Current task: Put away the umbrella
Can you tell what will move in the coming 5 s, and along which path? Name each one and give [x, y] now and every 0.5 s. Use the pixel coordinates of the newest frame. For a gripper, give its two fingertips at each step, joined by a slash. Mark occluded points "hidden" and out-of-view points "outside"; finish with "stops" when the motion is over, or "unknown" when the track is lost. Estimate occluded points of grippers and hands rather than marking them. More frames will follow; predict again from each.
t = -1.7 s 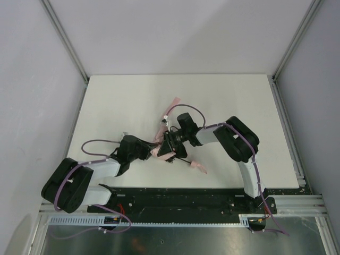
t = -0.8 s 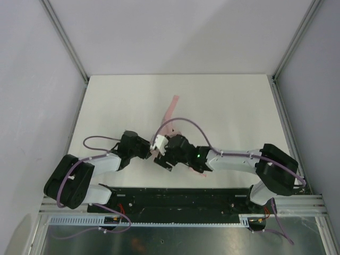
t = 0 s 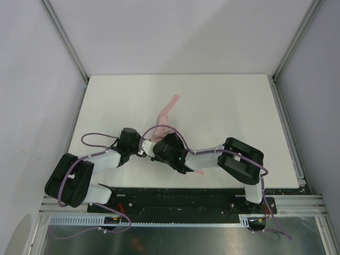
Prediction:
pink and black folding umbrella: [169, 145] [154, 148] [149, 149] [150, 148] [151, 149] [152, 150] [156, 151] [157, 151] stops
robot's left gripper: [152, 149]/[155, 144] [135, 153]/[141, 139] [129, 156]/[135, 142] [131, 160]/[137, 145] [136, 156]/[141, 141] [137, 157]/[141, 141] [141, 150]/[144, 141] [142, 147]/[144, 143] [142, 146]/[143, 145] stops
robot's right gripper: [161, 152]/[161, 150] [147, 159]/[148, 156] [144, 159]/[145, 157] [146, 156]/[147, 155] [147, 157]/[148, 156] [148, 157]/[149, 157] [149, 156]/[150, 155] [150, 157]/[154, 154] [163, 131]/[171, 132] [172, 135]/[183, 135] [156, 147]/[166, 139]

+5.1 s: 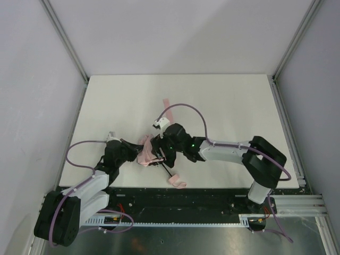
robot's left gripper: [143, 146]/[143, 146] [142, 147]/[142, 147] [141, 147]/[141, 147] [132, 152]/[140, 141] [138, 154]/[147, 141] [148, 154]/[154, 142] [149, 152]/[151, 148] [149, 155]/[151, 150] [148, 157]/[150, 152] [137, 152]/[145, 137] [129, 150]/[137, 136]
robot's right gripper: [152, 151]/[162, 143] [147, 159]/[157, 151] [149, 157]/[153, 153] [149, 153]/[152, 151] [152, 154]/[153, 152] [155, 156]/[156, 154] [155, 159]/[162, 152] [148, 169]/[155, 153] [152, 158]/[154, 154] [149, 154]/[150, 152] [145, 153]/[146, 152]

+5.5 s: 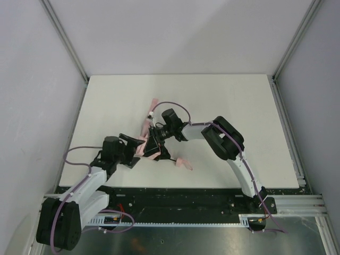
robot's left gripper: [139, 157]/[144, 141] [139, 154]/[143, 139] [141, 150]/[144, 143] [143, 149]/[146, 142] [144, 150]/[148, 144] [146, 152]/[150, 145] [145, 154]/[149, 147] [137, 151]/[146, 138] [131, 143]/[139, 129] [138, 155]/[145, 140] [143, 153]/[149, 142]
robot's right gripper: [145, 152]/[146, 152] [145, 153]/[146, 153] [147, 152]/[148, 151] [148, 150]/[154, 147] [154, 140]/[161, 128] [150, 157]/[155, 143] [152, 156]/[154, 151] [150, 156]/[152, 151] [149, 153]/[151, 150] [149, 152]/[151, 151] [150, 153]/[152, 153]

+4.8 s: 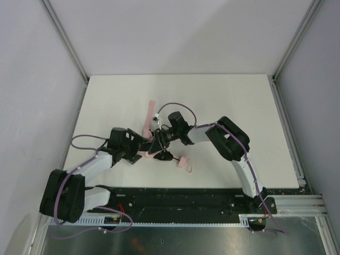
robot's left gripper: [141, 155]/[148, 140] [145, 150]/[147, 144] [145, 147]/[147, 144] [145, 148]/[147, 144] [145, 148]/[147, 144] [144, 152]/[151, 140] [147, 153]/[154, 141] [150, 149]/[153, 143] [154, 137]/[158, 134] [159, 130]/[162, 130] [161, 129]/[162, 131]
robot's right gripper: [150, 154]/[151, 152] [150, 153]/[152, 153] [152, 148]/[159, 146] [145, 156]/[153, 145] [151, 152]/[154, 147] [152, 151]/[156, 146] [149, 151]/[152, 151] [149, 151]/[152, 153] [172, 125]/[178, 127] [178, 120]/[182, 129] [163, 130]/[165, 141]

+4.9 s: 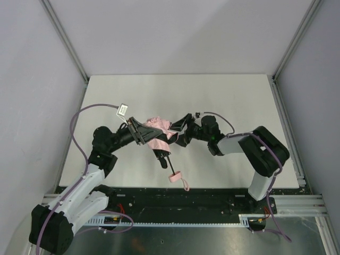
pink and black folding umbrella: [162, 142] [163, 144] [163, 146] [166, 154] [167, 158] [167, 159] [169, 158] [169, 157] [170, 157] [172, 156] [173, 153]
robot's left gripper: [161, 129]/[162, 130] [162, 132]/[163, 134] [162, 134]/[163, 136] [162, 145]/[164, 142] [162, 151]/[165, 147] [159, 153]/[162, 148] stops
robot's right gripper: [166, 127]/[169, 137] [161, 125]/[160, 139] [171, 129]/[171, 129] [185, 125]/[185, 125] [185, 134]/[185, 134] [185, 139]/[185, 139] [188, 138]/[188, 138] [196, 134]/[197, 136] [187, 131]/[199, 129] [156, 156]/[166, 142] [161, 156]/[166, 149]

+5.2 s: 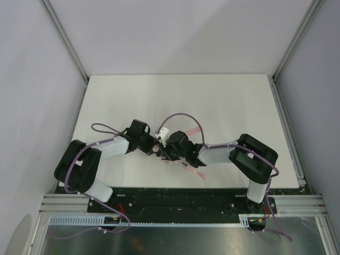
pink and black folding umbrella: [174, 152] [173, 149] [172, 146] [172, 146] [172, 145] [171, 145] [170, 143] [170, 141] stops
robot's left gripper: [157, 151]/[161, 145] [154, 151]/[164, 138] [154, 150]/[165, 137] [158, 146]/[163, 140] [159, 145]/[164, 139] [159, 145]/[164, 139] [159, 144]/[164, 138] [151, 144]/[160, 134] [141, 135]/[151, 123] [151, 136]/[161, 124] [157, 143]/[166, 133]
robot's right gripper: [162, 152]/[164, 149] [160, 148]/[162, 146] [160, 146]/[162, 145] [162, 144]/[163, 145] [164, 136]/[173, 133] [156, 149]/[167, 137] [164, 144]/[167, 140] [162, 143]/[166, 139] stops

